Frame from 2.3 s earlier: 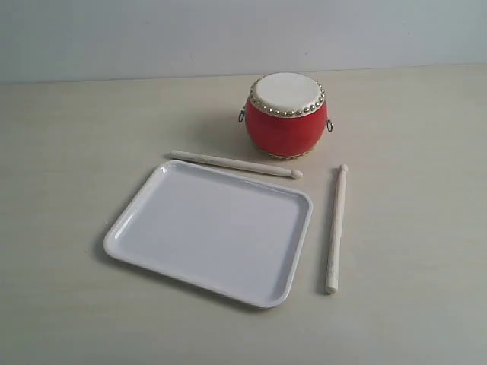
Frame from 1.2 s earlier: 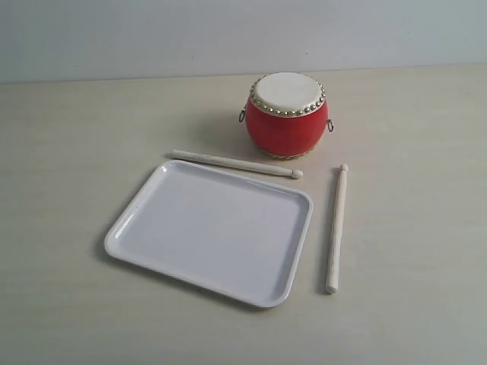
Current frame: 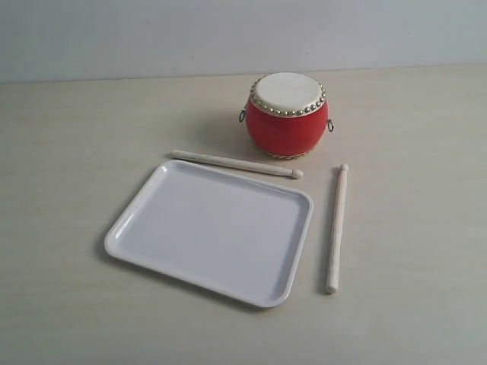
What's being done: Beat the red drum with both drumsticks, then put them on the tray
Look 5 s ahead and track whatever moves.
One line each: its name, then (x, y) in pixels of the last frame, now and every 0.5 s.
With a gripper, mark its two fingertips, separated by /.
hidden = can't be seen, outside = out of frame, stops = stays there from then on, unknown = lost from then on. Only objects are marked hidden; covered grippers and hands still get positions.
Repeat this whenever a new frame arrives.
robot's left gripper: outside outside outside (16, 5)/(16, 5) (157, 108)/(157, 108) (178, 134)/(178, 134) (192, 120)/(189, 138) (208, 128)/(203, 152) (208, 139)/(202, 163) (208, 143)/(202, 166) (206, 153)/(203, 164)

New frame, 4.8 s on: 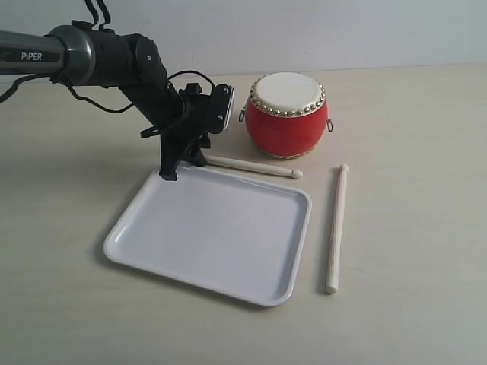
wooden drumstick: (237, 164) (239, 162) (250, 86) (173, 70) (91, 104) hidden hidden hidden hidden (0, 132) (1, 148)
robot's left gripper: (208, 146)/(203, 165) (205, 153)/(203, 163) (209, 88)/(208, 100) (141, 96)/(147, 104) (21, 203)/(32, 209) outside outside outside outside outside/(0, 251) outside/(1, 249)
robot's right gripper: outside outside outside outside outside outside outside outside (461, 243)/(461, 243) (365, 215)/(365, 215) (360, 221)/(366, 221)

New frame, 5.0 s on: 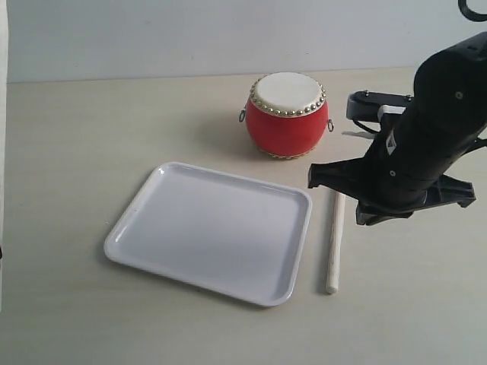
wooden drumstick: (1, 148) (0, 148) (0, 148) (0, 148) (0, 148) (0, 148) (2, 149) (28, 157) (95, 172) (101, 152) (125, 129)
wooden drumstick: (337, 229) (337, 229) (337, 229) (337, 229) (337, 229) (339, 229) (348, 217) (373, 169) (403, 142) (344, 127) (350, 125)
robot's left gripper: outside/(1, 249) outside/(1, 248) outside/(0, 246) outside/(0, 246) outside/(0, 246) outside/(0, 246) outside/(0, 246) (17, 233)/(27, 239) (71, 212)/(82, 216) (71, 180)/(82, 185) (100, 160)/(111, 164)
robot's right gripper: (360, 221)/(366, 221) (350, 222)/(362, 223) (329, 234)/(357, 235) (325, 239)/(353, 242) (323, 245)/(351, 249) (330, 244)/(344, 246) (339, 237)/(353, 239) (363, 183)/(379, 182) (425, 174)/(442, 167) (348, 144)/(363, 138) (345, 136)/(360, 135)

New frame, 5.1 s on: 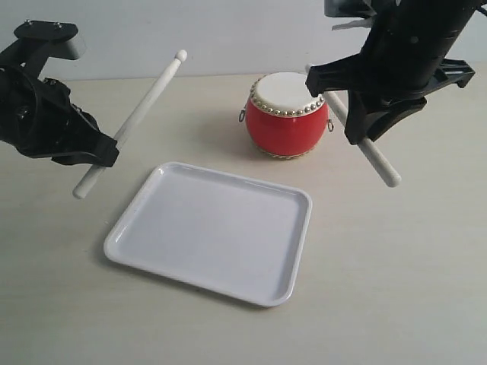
wooden drumstick: (130, 125) (135, 126) (136, 125) (137, 126) (137, 127) (139, 126) (141, 124) (142, 122) (178, 114) (200, 124) (205, 124)
wooden drumstick: (353, 125) (344, 125) (331, 90) (332, 94) (336, 123) (335, 138) (333, 120) (330, 84) (408, 106) (405, 112) (411, 116)
robot's left gripper: (104, 156)/(115, 160) (111, 157)/(121, 161) (111, 155)/(122, 159) (112, 156)/(123, 160) (112, 156)/(123, 160) (115, 155)/(126, 159) (118, 157)/(128, 161) (118, 152)/(128, 156) (153, 136)/(162, 142) (168, 133)/(176, 139) (172, 137)/(180, 143)
robot's right gripper: (350, 141)/(364, 139) (343, 144)/(357, 142) (328, 87)/(341, 85) (329, 105)/(342, 104) (343, 145)/(356, 143) (337, 150)/(350, 148) (347, 96)/(360, 95) (330, 101)/(343, 100) (419, 133)/(433, 131) (403, 133)/(416, 132) (412, 138)/(425, 136)

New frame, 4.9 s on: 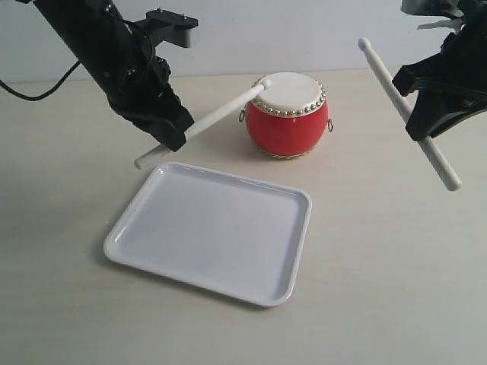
wooden drumstick: (203, 124) (213, 123) (222, 129) (184, 120) (178, 111) (183, 103) (213, 102) (199, 111) (184, 120) (183, 121) (225, 100)
wooden drumstick: (410, 115) (416, 121) (424, 123) (387, 97) (366, 80) (352, 66) (405, 99) (376, 106) (347, 112) (334, 106) (377, 61)
robot's left gripper: (172, 140)/(180, 146) (181, 135)/(190, 142) (196, 112)/(204, 118) (157, 125)/(166, 130) (123, 168)/(132, 173) (155, 134)/(164, 139) (183, 125)/(191, 130) (189, 136)/(197, 140) (133, 181)/(141, 185) (159, 142)/(167, 147) (200, 129)/(207, 134)
robot's right gripper: (410, 135)/(423, 134) (417, 141)/(430, 140) (427, 142)/(440, 140) (394, 122)/(407, 121) (325, 166)/(336, 165) (347, 87)/(360, 85) (402, 128)/(415, 126) (392, 140)/(404, 138) (320, 199)/(330, 197) (335, 113)/(347, 112) (370, 84)/(382, 82)

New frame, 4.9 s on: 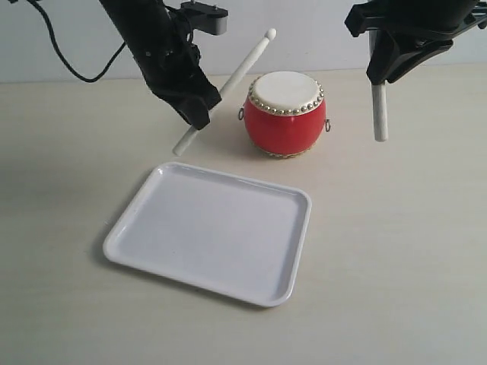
wooden drumstick: (224, 93) (226, 129) (142, 115) (36, 79) (2, 78) (2, 80) (0, 82) (0, 83) (2, 81) (4, 79) (2, 76)
wooden drumstick: (377, 59) (374, 70) (305, 116) (253, 168) (220, 163) (204, 184) (203, 185) (199, 188) (205, 192) (214, 196) (206, 214)
robot's left gripper: (197, 120)/(204, 124) (201, 153)/(208, 157) (122, 151)/(130, 153) (38, 111)/(49, 109) (5, 98)/(17, 97) (6, 102)/(18, 100) (1, 98)/(13, 97) (2, 102)/(14, 100) (3, 101)/(15, 100) (9, 102)/(21, 100) (6, 97)/(19, 95)
robot's right gripper: (370, 81)/(383, 80) (368, 90)/(380, 89) (311, 146)/(321, 141) (283, 223)/(287, 213) (245, 191)/(250, 181) (232, 212)/(236, 201) (233, 210)/(236, 200) (231, 214)/(234, 204) (230, 210)/(234, 200) (244, 221)/(247, 210) (236, 237)/(239, 227)

